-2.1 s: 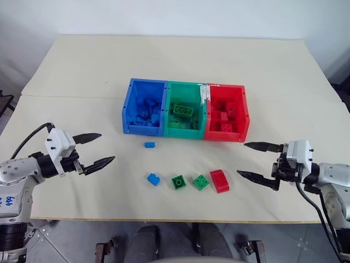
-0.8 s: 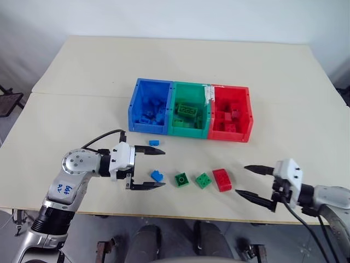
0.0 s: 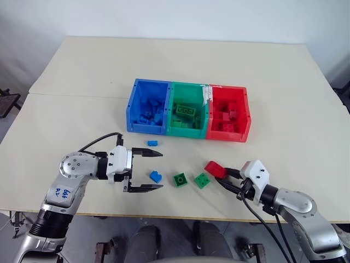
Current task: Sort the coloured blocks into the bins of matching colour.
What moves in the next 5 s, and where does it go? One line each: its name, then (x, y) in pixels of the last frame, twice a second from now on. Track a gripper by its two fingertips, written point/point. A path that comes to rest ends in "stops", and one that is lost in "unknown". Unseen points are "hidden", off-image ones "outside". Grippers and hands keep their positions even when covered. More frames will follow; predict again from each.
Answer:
red curved block: (215, 169) (234, 103) (232, 100) (228, 104) (226, 108) (224, 107) (222, 106) hidden (231, 108) stops
green square block: (202, 180) (201, 180) (201, 181) (201, 181) (202, 181) (198, 149) (194, 116) (186, 107) (187, 118) stops
left gripper: (163, 155)/(164, 186) (139, 147)/(147, 173) (144, 145)/(150, 172) (151, 145)/(155, 173) (148, 146)/(152, 174) (138, 147)/(146, 173) (129, 147)/(141, 172) (136, 142)/(147, 168) (145, 143)/(153, 170) (150, 148)/(154, 177) (156, 156)/(158, 184)
right gripper: (220, 168)/(214, 177) (242, 105)/(231, 113) (240, 116)/(232, 129) (239, 136)/(234, 158) (221, 157)/(223, 185) (209, 134)/(206, 155) (197, 111)/(189, 125) (207, 102)/(200, 119) (252, 140)/(246, 166) (256, 150)/(252, 178) (250, 151)/(247, 182)

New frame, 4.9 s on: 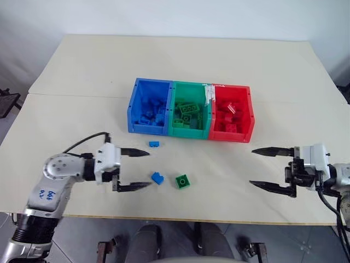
dark green square block: (183, 181) (182, 181) (186, 165) (189, 130) (187, 113) (186, 113) (186, 114) (186, 114) (185, 113) (188, 114) (189, 114)
blue block: (157, 178) hidden (158, 177) (158, 177) (157, 177) (157, 177) (157, 179) (156, 179) (154, 179) (148, 112) (148, 97)
left gripper: (150, 154)/(153, 183) (179, 162)/(181, 189) (187, 155)/(190, 172) (189, 120)/(195, 136) (188, 93)/(199, 116) (116, 141)/(129, 163) (118, 161)/(126, 188) (138, 168)/(142, 187) (159, 175)/(159, 185) (155, 106)/(158, 114) (135, 102)/(143, 114)
right gripper: (251, 151)/(249, 181) (244, 151)/(242, 183) (248, 154)/(242, 184) (255, 146)/(243, 172) (262, 129)/(243, 152) (244, 130)/(231, 157) (240, 142)/(234, 170) (235, 150)/(230, 180) (231, 159)/(227, 191) (231, 137)/(220, 165) (231, 135)/(221, 162)

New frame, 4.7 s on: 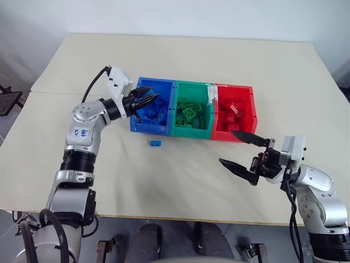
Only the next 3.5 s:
blue block: (148, 94) (148, 99) (148, 104) (147, 105) (150, 105) (152, 104) (151, 104) (149, 104)
small flat blue block: (156, 143) (155, 143) (154, 144) (154, 144) (155, 144) (159, 138) (159, 121) (156, 111)
left gripper: (153, 87)/(159, 94) (123, 113)/(133, 127) (93, 138)/(107, 159) (121, 141)/(132, 163) (150, 139)/(157, 155) (159, 135)/(163, 144) (161, 113)/(166, 121) (152, 89)/(164, 104)
right gripper: (231, 132)/(219, 158) (231, 137)/(223, 164) (232, 141)/(227, 170) (237, 146)/(233, 175) (244, 148)/(237, 177) (246, 148)/(237, 176) (247, 144)/(236, 171) (247, 140)/(235, 167)

